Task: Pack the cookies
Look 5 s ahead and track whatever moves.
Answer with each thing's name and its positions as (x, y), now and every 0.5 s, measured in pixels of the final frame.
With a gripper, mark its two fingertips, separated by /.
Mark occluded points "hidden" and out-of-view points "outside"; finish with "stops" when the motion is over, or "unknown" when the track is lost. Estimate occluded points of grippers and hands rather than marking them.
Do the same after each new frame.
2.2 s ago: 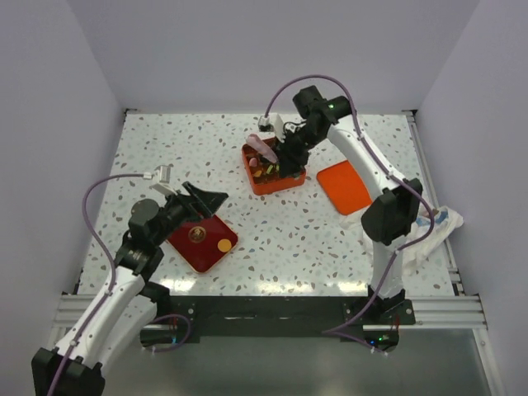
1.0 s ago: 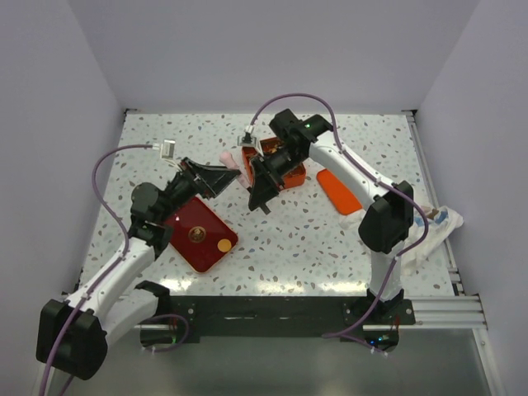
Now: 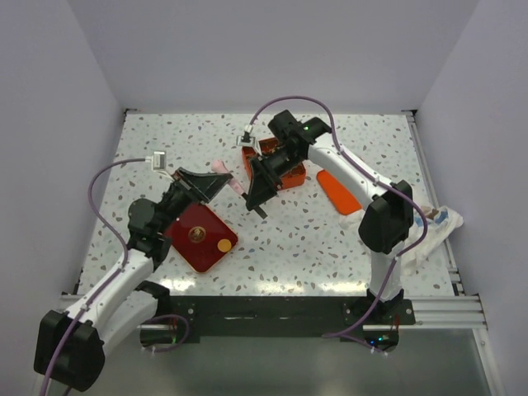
pink-tipped tongs: (238, 188) (230, 182) (222, 177) (220, 176) (223, 173) (244, 162) (270, 151) (287, 154) (299, 156) (292, 158) (286, 160)
robot's left gripper: (229, 173)/(230, 173) (219, 169)/(220, 169) (209, 164)/(209, 164) (203, 165)/(204, 163) (201, 166)/(203, 162) (186, 170)/(195, 161) (172, 193)/(186, 180) (173, 200)/(188, 188) (172, 205)/(187, 192) stops
robot's right gripper: (247, 208)/(246, 206) (238, 203)/(237, 203) (226, 190)/(226, 190) (222, 192)/(222, 192) (221, 192)/(221, 192) (232, 187)/(232, 187) (272, 165)/(275, 162) (306, 170)/(310, 166) (305, 167)/(309, 162) (297, 165)/(302, 160) (293, 169)/(298, 164)

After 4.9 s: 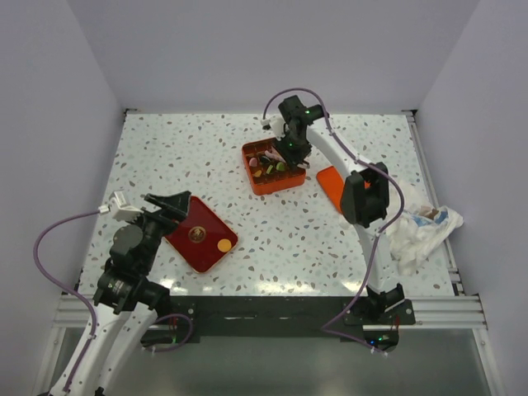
robot's left gripper: (172, 205)/(187, 192) (171, 206)/(187, 193) (171, 207)/(186, 193) (171, 207)/(185, 193) (169, 207)/(184, 194) (169, 207)/(184, 194) (169, 207)/(184, 194) (170, 208)/(184, 195) (172, 210)/(187, 196) (179, 210)/(195, 195) (215, 179)/(231, 169)
robot's right gripper: (292, 168)/(297, 163) (295, 174)/(300, 168) (296, 167)/(301, 161) (296, 175)/(301, 170) (296, 176)/(302, 171) (299, 176)/(304, 171) (303, 175)/(307, 171) (296, 174)/(301, 170) (287, 175)/(292, 173) (282, 180)/(287, 181) (288, 166)/(294, 166)

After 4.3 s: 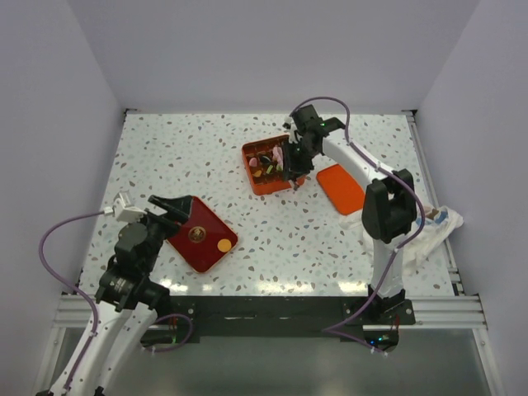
orange compartment cookie box: (273, 166) (273, 166) (273, 166) (273, 166) (273, 167) (272, 169) (267, 177) (269, 174) (276, 174) (274, 175) (272, 175)
pink-tipped tongs: (285, 167) (290, 157) (292, 152) (291, 151) (290, 151) (290, 151) (290, 152) (290, 155) (291, 159) (288, 167) (285, 172)
robot's left gripper: (174, 211)/(189, 196) (198, 200)/(216, 188) (231, 153)/(246, 145) (242, 156)/(253, 152) (241, 160)/(248, 158) (244, 160)/(245, 160) (236, 172)/(237, 172) (235, 176)/(236, 175) (249, 181)/(252, 177) (242, 177)/(249, 167) (222, 185)/(238, 176)
robot's right gripper: (284, 180)/(289, 180) (283, 170)/(288, 171) (289, 164)/(294, 165) (288, 163)/(293, 163) (288, 163)/(293, 163) (288, 164)/(293, 164) (286, 165)/(291, 165) (285, 167)/(290, 168) (288, 173)/(293, 173) (290, 181)/(295, 180) (288, 186)/(294, 184)

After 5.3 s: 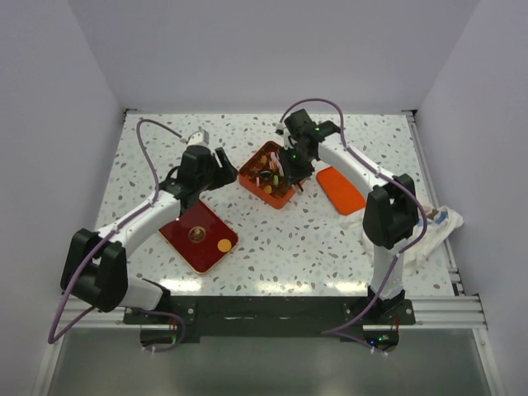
pink-tipped tongs: (285, 172) (284, 175) (281, 178) (284, 171) (283, 167) (280, 165) (276, 171) (272, 179) stops
robot's left gripper: (219, 177)/(236, 171) (224, 174)/(240, 171) (233, 168)/(248, 167) (240, 162)/(248, 162) (238, 170)/(241, 170) (230, 179)/(233, 179) (230, 179)/(237, 178) (222, 174)/(230, 171) (212, 184)/(220, 182) (207, 194)/(215, 191) (207, 193)/(215, 191)
robot's right gripper: (287, 185)/(293, 183) (283, 191)/(288, 190) (280, 194)/(286, 192) (284, 184)/(289, 183) (283, 180)/(288, 179) (280, 179)/(285, 178) (274, 184)/(279, 183) (275, 191)/(280, 190) stops

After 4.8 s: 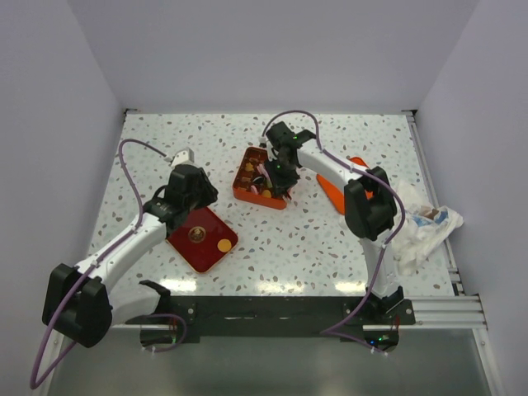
pink-tipped tongs: (273, 181) (273, 179) (276, 169) (278, 158) (278, 165) (279, 168) (279, 168) (277, 166) (269, 178) (256, 207) (246, 229)
robot's left gripper: (207, 193)/(215, 191) (207, 193)/(215, 190) (207, 193)/(215, 190) (206, 194)/(214, 191) (206, 195)/(214, 192) (204, 196)/(212, 193) (204, 196)/(212, 193) (202, 197)/(211, 194) (200, 211)/(210, 207) (182, 229)/(193, 224) (167, 230)/(178, 224)
robot's right gripper: (277, 194)/(281, 192) (276, 191)/(280, 189) (276, 184)/(280, 182) (280, 172)/(284, 170) (279, 179)/(284, 177) (283, 181)/(287, 179) (282, 180)/(287, 179) (281, 180)/(286, 178) (272, 198)/(273, 194) (269, 241)/(267, 237) (261, 227)/(258, 221)

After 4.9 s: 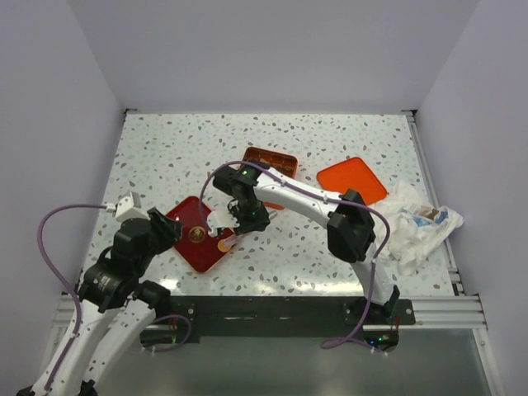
pink-tipped tongs: (247, 229) (244, 229) (241, 229) (238, 231) (235, 234) (233, 237) (231, 238) stops
robot's right gripper: (262, 230)/(259, 225) (260, 220)/(256, 213) (258, 216)/(253, 210) (256, 216)/(250, 210) (256, 215)/(249, 209) (253, 219)/(246, 213) (253, 223)/(245, 216) stops

